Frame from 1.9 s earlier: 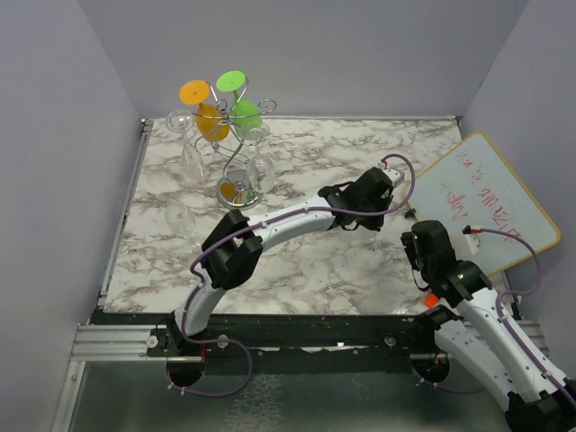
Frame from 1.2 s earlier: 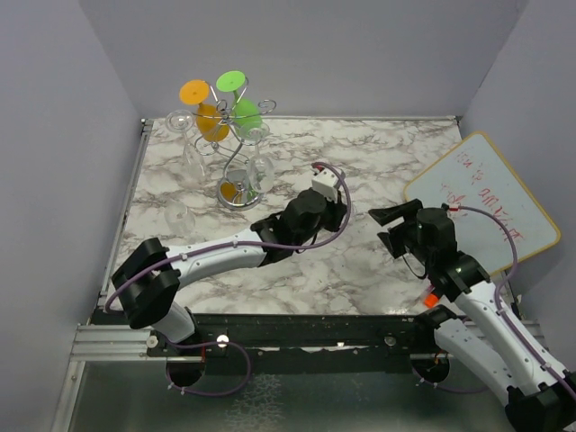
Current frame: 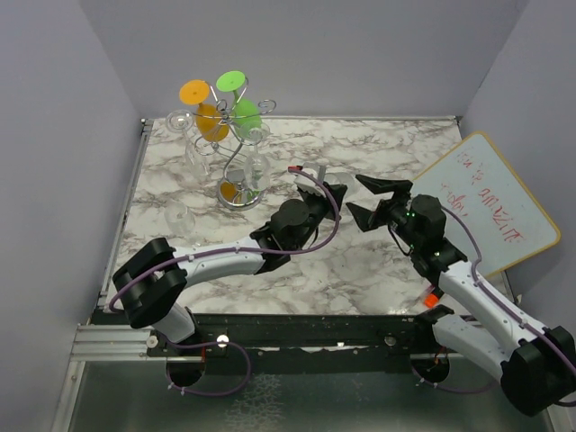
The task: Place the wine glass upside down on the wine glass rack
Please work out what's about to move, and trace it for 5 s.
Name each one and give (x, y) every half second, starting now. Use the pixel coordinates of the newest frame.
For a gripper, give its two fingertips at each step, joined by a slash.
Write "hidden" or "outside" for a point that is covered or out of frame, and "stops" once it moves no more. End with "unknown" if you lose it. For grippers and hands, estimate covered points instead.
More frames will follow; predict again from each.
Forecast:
short clear goblet: (337, 185) (338, 185) (340, 186) (354, 183) (367, 178) (355, 186) (350, 182) (348, 180) stops
robot's left gripper: (346, 185)/(346, 185) (349, 185)/(349, 185) (354, 187)/(354, 187) (337, 186)/(359, 194) (324, 172)/(351, 184) (321, 167)/(340, 166) (331, 173)/(340, 166) (337, 165)/(341, 160) (342, 170)/(342, 170) (342, 168)/(342, 168) (339, 163)/(339, 163)
robot's right gripper: (358, 176)/(348, 202) (350, 174)/(340, 204) (346, 173)/(338, 197) (349, 175)/(347, 196) (353, 190)/(368, 191) (343, 203)/(360, 184) (341, 193)/(358, 171) (338, 196)/(354, 172) (336, 197)/(351, 172) stops

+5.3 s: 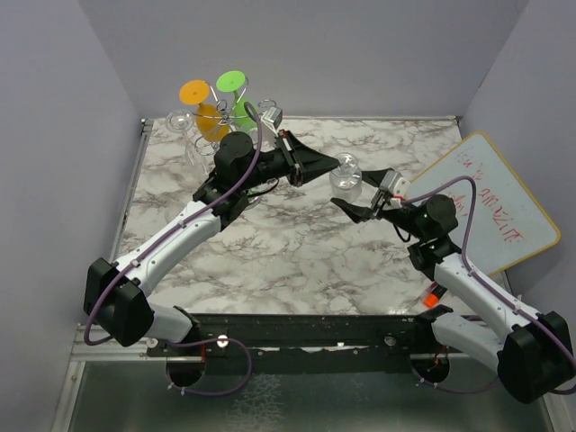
short clear goblet: (346, 176) (342, 175) (327, 144) (309, 121) (289, 112) (273, 107) (264, 118) (262, 126) (268, 127) (274, 121) (275, 119)
robot's left gripper: (338, 160)/(338, 160) (327, 161)/(330, 146) (305, 140)/(319, 144) (192, 116)/(230, 122) (183, 126)/(224, 131) (191, 126)/(230, 132) (198, 127)/(236, 134) (199, 128)/(238, 135) stops
robot's right gripper: (334, 195)/(348, 171) (330, 195)/(343, 172) (319, 166)/(334, 148) (296, 130)/(313, 114) (271, 135)/(286, 119) (262, 132)/(275, 115) (258, 139)/(267, 120) (257, 150)/(265, 130) (261, 148)/(271, 128) (265, 140)/(278, 121) (266, 138)/(280, 122)

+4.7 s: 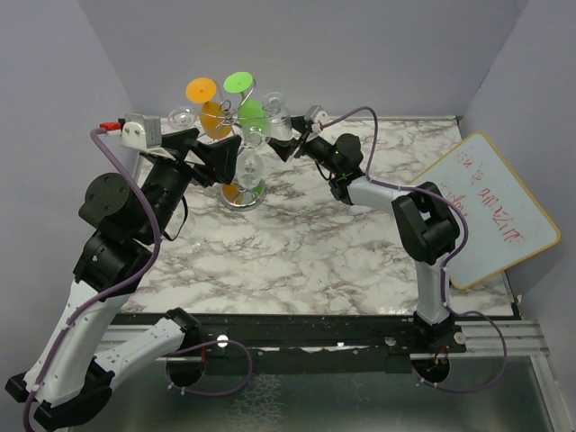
tall clear wine glass: (182, 222) (182, 222) (182, 222) (182, 222) (182, 222) (182, 222) hidden hidden (182, 222) (190, 224) (222, 229)
robot's left gripper: (202, 128)/(239, 135) (203, 130)/(240, 136) (204, 133)/(241, 140) (198, 140)/(237, 146) (196, 142)/(235, 148) (194, 167)/(228, 167) (188, 206)/(215, 197) (175, 205)/(192, 196) (177, 209)/(186, 204) (192, 205)/(192, 205) (218, 211)/(218, 211)
robot's right gripper: (266, 137)/(280, 119) (265, 140)/(279, 123) (266, 144)/(279, 127) (266, 149)/(282, 126) (270, 152)/(287, 127) (294, 162)/(315, 138) (326, 168)/(351, 156) (331, 190)/(349, 184) (331, 202)/(342, 200) (327, 206)/(343, 204) (321, 208)/(344, 212)

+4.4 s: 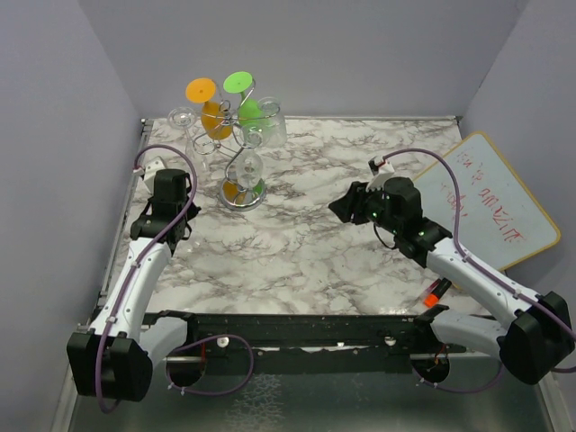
tall clear wine glass: (182, 222) (214, 228) (246, 233) (277, 236) (296, 226) (303, 216) (303, 211) (303, 209) (307, 202) (315, 203) (318, 190)
robot's left gripper: (187, 206)/(189, 205) (210, 208)/(210, 208) (250, 220)/(250, 220) (272, 222)/(272, 222) (296, 220)/(296, 220) (305, 214)/(305, 214) (303, 214)/(303, 214) (302, 214)/(302, 214) (282, 214)/(305, 216) (258, 200)/(286, 205) (233, 179)/(265, 182)
robot's right gripper: (330, 205)/(340, 203) (322, 207)/(345, 209) (324, 218)/(342, 230) (323, 221)/(333, 238) (319, 215)/(324, 236) (317, 214)/(319, 228) (308, 204)/(309, 215) (306, 205)/(306, 206) (313, 192)/(313, 192) (328, 182)/(328, 182) (320, 177)/(320, 177)

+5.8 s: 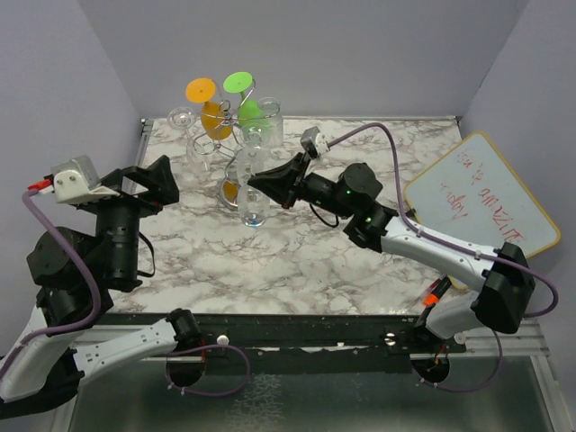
tall clear wine glass: (253, 191) (229, 181) (219, 172) (210, 174) (207, 172) (204, 175) (205, 178) (209, 177) (211, 174) (211, 169) (211, 169)
robot's left gripper: (124, 167)/(166, 156) (93, 184)/(133, 171) (87, 187)/(128, 174) (87, 188)/(128, 175) (87, 188)/(128, 175) (87, 188)/(129, 175) (87, 188)/(128, 176) (89, 189)/(130, 176) (92, 189)/(134, 177) (96, 190)/(138, 178) (115, 196)/(155, 186)
robot's right gripper: (250, 178)/(250, 178) (223, 165)/(223, 164) (220, 158)/(220, 158) (214, 157)/(214, 156) (207, 158)/(207, 158) (198, 165)/(198, 165) (199, 171)/(199, 170) (205, 168)/(206, 168) (205, 168)/(214, 164) (205, 182)/(225, 169) (253, 213)/(277, 196)

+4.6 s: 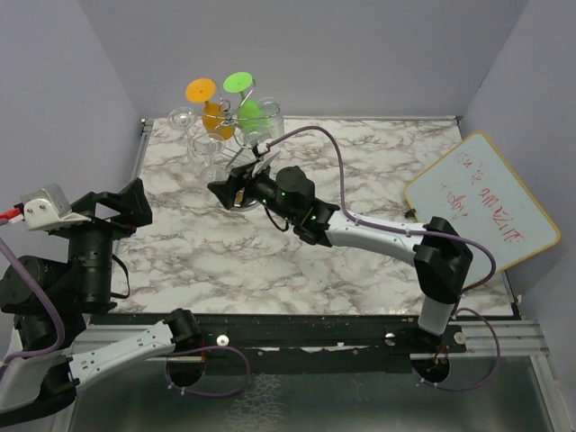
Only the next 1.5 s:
robot's left gripper: (97, 190)/(139, 179) (119, 197)/(159, 187) (116, 190)/(157, 183) (97, 185)/(139, 178)
robot's right gripper: (208, 186)/(229, 172) (262, 212)/(288, 196) (350, 191)/(387, 189) (400, 170)/(442, 175)

